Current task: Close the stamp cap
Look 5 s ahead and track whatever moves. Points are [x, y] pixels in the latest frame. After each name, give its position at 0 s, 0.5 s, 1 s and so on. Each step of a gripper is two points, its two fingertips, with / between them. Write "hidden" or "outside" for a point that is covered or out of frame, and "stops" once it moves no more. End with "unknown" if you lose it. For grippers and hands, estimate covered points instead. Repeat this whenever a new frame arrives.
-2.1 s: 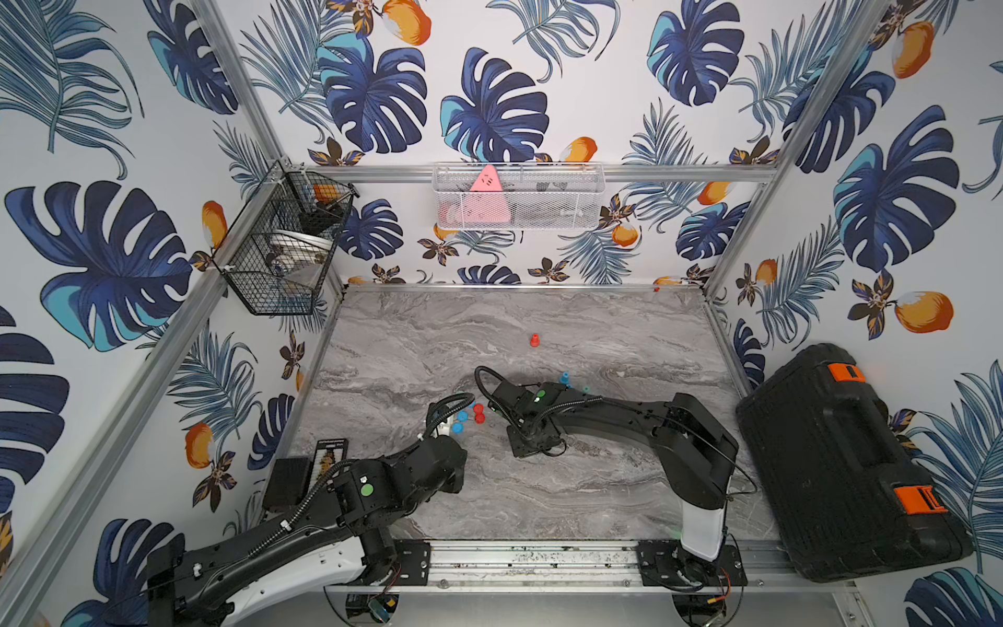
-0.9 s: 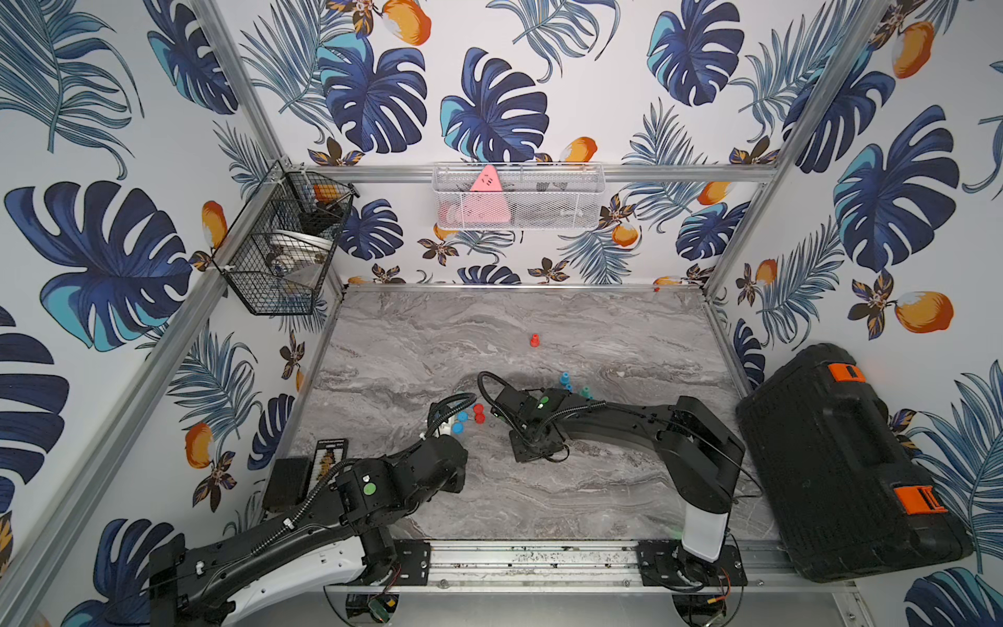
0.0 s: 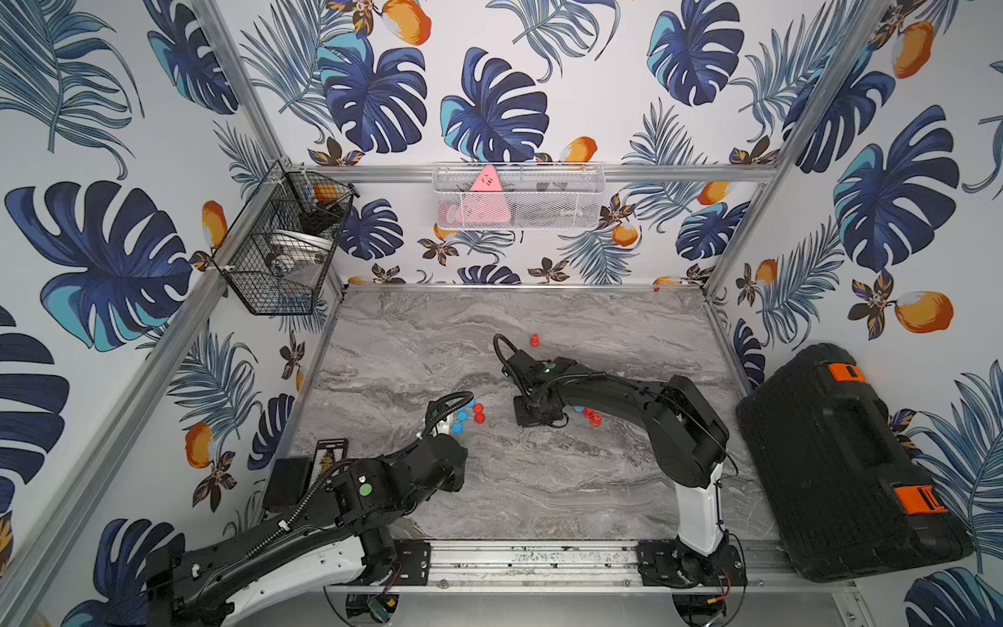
robot's left gripper: [446, 449]/[467, 453] [452, 446]/[473, 450] [456, 439]/[477, 443] [457, 436]/[478, 439] [458, 433]/[478, 436] [458, 430]/[478, 432] [452, 428]/[473, 431] [457, 435]/[478, 437] [471, 427]/[491, 427] [480, 419]/[498, 418] [480, 416]/[498, 416]
robot's right gripper: [529, 423]/[536, 422] [535, 371]/[541, 371] [541, 359]/[547, 359] [549, 349]/[555, 349] [549, 346]/[555, 346] [546, 351]/[560, 350] [547, 345]/[564, 343] [573, 379]/[594, 377] [598, 421]/[619, 421] [607, 440]/[627, 441] [608, 443]/[628, 444]

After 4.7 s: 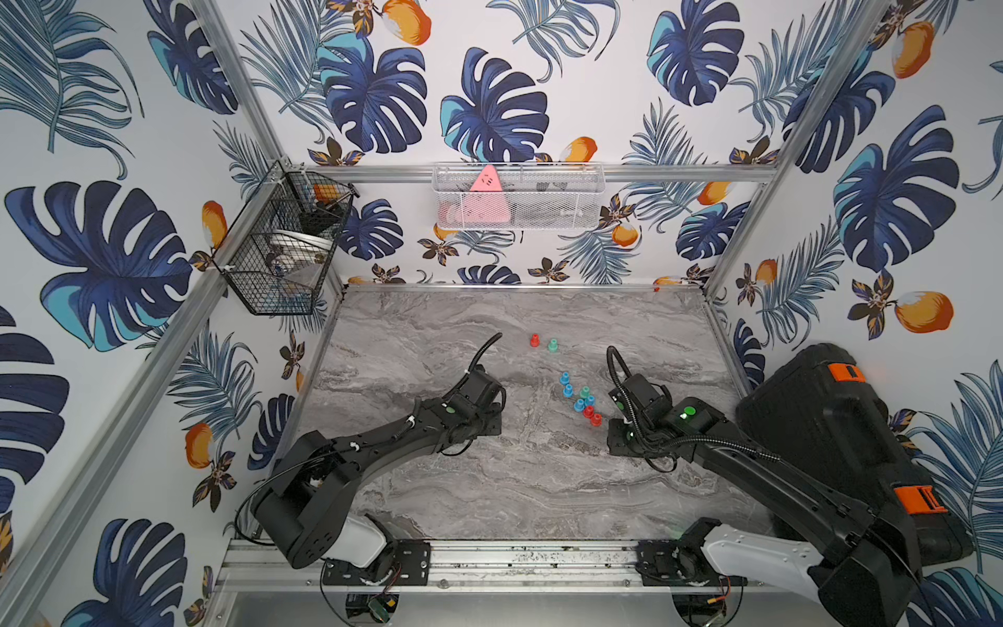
robot's left gripper: [481, 417]/[499, 417] [480, 416]/[498, 415] [480, 413]/[497, 412] [478, 412]/[495, 410] [477, 413]/[494, 411] [480, 416]/[496, 415] [491, 422]/[508, 421] [503, 431]/[520, 433] [523, 436]/[540, 439] [528, 440]/[546, 443] [528, 425]/[547, 429]

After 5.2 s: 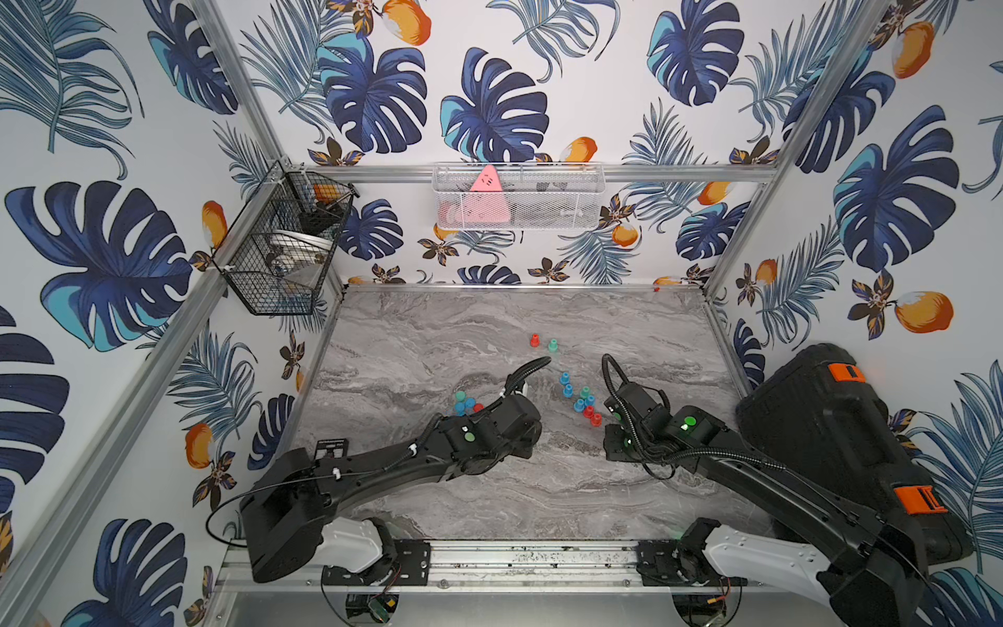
robot's left gripper: [514, 425]/[533, 430] [464, 432]/[485, 437] [434, 433]/[456, 439] stops
robot's right gripper: [604, 445]/[625, 446] [600, 435]/[621, 435] [594, 416]/[614, 417] [589, 413]/[608, 414] [590, 416]/[606, 416] [591, 419]/[604, 419] [592, 419]/[602, 419] [593, 419]/[600, 419] [575, 413]/[583, 412] [541, 421]/[549, 420] [528, 429]/[536, 427]

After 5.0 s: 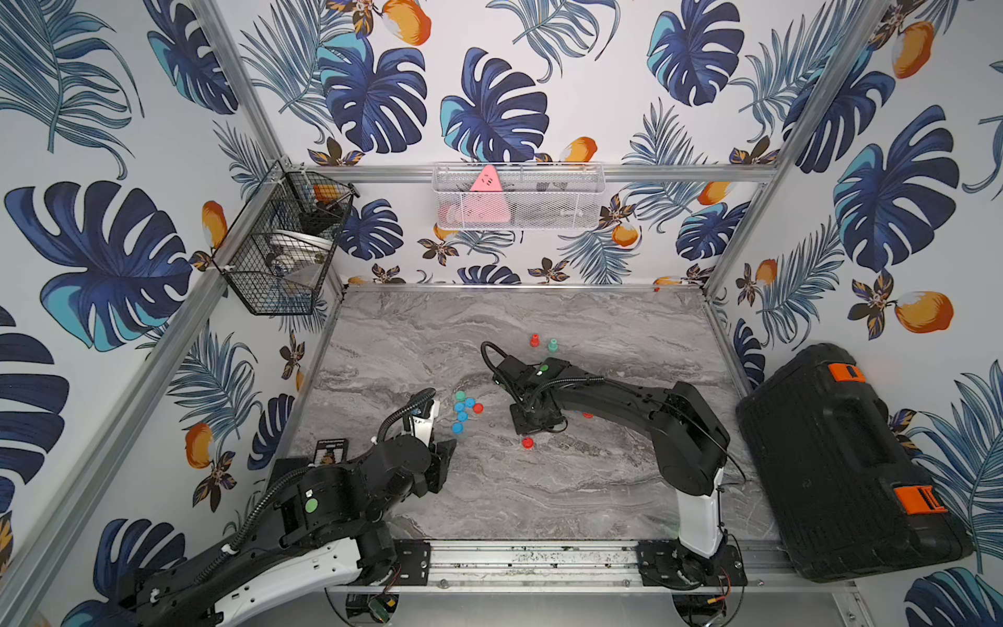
red stamp cap: [528, 442] [528, 442] [528, 442] hidden [528, 442] hidden hidden hidden [539, 408] [550, 371] [564, 354]
robot's right gripper: [528, 429]/[536, 427] [522, 435]/[530, 433] [524, 440]/[532, 438] [523, 442]/[531, 440] [522, 438]/[530, 436] [525, 440]/[532, 437] [527, 442]/[534, 440] [528, 438]/[535, 437] [538, 408]/[545, 407] [544, 370]/[551, 370] [562, 350]/[569, 350]

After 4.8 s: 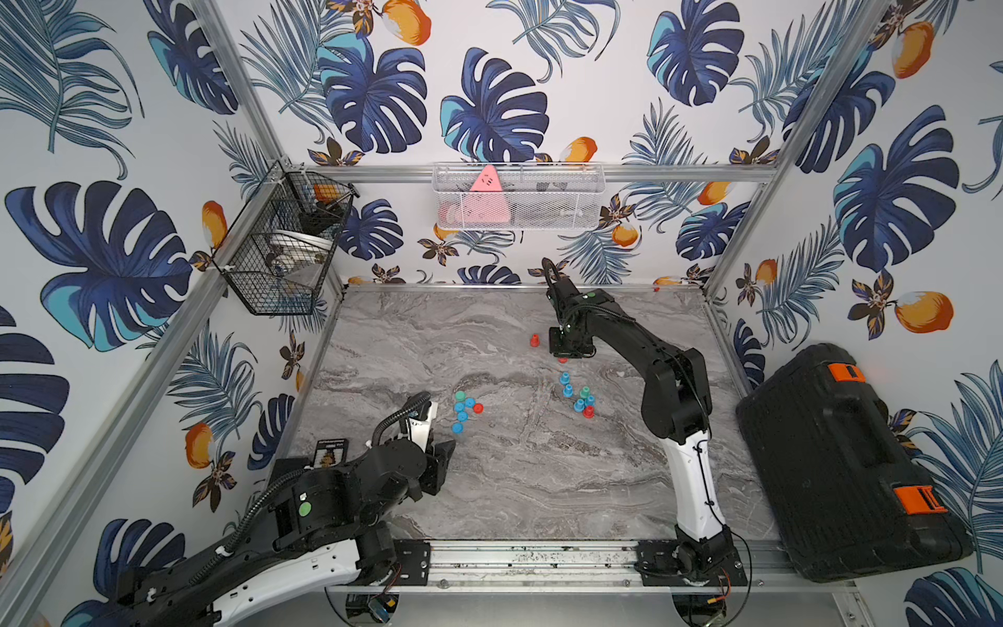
robot's left gripper: [435, 437]/[456, 444] [435, 437]/[456, 444] [435, 437]/[456, 444] [434, 437]/[455, 445] [434, 437]/[455, 445] [435, 437]/[456, 445] [441, 439]/[462, 446] [459, 428]/[481, 437] [479, 410]/[499, 415] [480, 401]/[497, 402] [482, 404]/[498, 403]
robot's right gripper: [559, 355]/[566, 356] [565, 345]/[572, 346] [563, 342]/[569, 342] [563, 345]/[571, 346] [560, 344]/[572, 345] [575, 346]/[589, 347] [605, 391]/[622, 393] [621, 430]/[638, 431] stops

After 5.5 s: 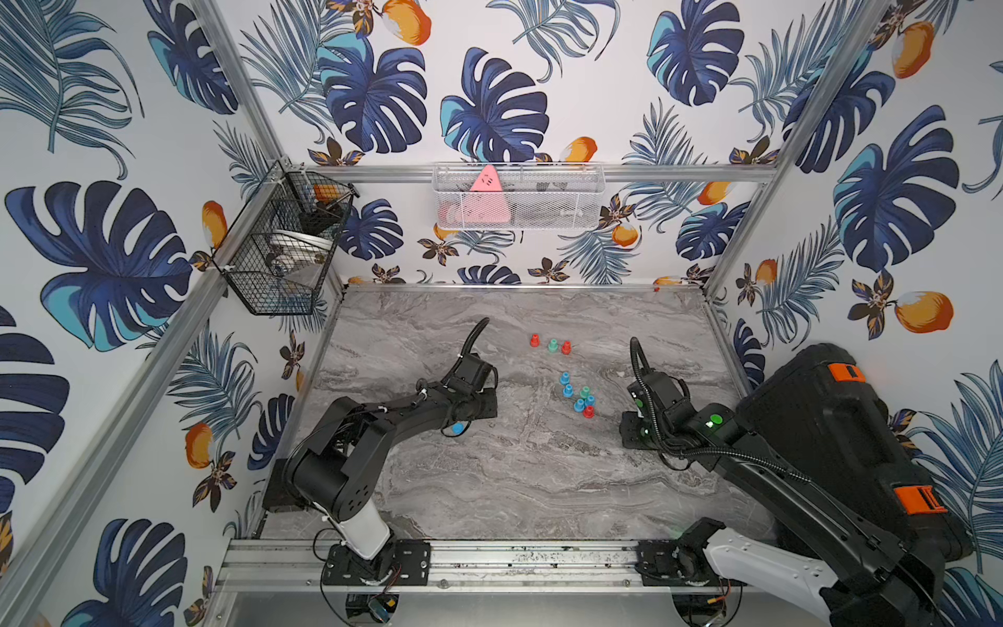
robot's left gripper: [479, 404]/[495, 403] [479, 407]/[495, 405] [483, 409]/[498, 408] [497, 416]/[513, 416] [518, 421]/[534, 422] [531, 425]/[547, 427] [530, 431]/[548, 435] [536, 421]/[556, 428] [487, 440]/[508, 446] stops

